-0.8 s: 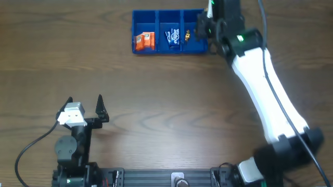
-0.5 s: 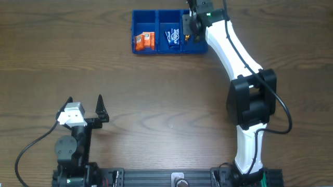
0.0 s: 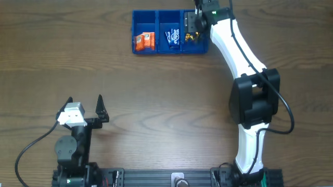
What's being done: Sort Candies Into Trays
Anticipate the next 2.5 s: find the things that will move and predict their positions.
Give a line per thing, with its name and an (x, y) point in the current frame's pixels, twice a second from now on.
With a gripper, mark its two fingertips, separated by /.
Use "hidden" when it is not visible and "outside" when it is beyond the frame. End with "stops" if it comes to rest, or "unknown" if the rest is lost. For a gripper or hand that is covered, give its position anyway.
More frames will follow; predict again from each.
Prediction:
robot's right gripper: (188, 19)/(208, 18) (235, 11)/(269, 13) (239, 90)/(269, 91) (226, 94)/(253, 93) stops

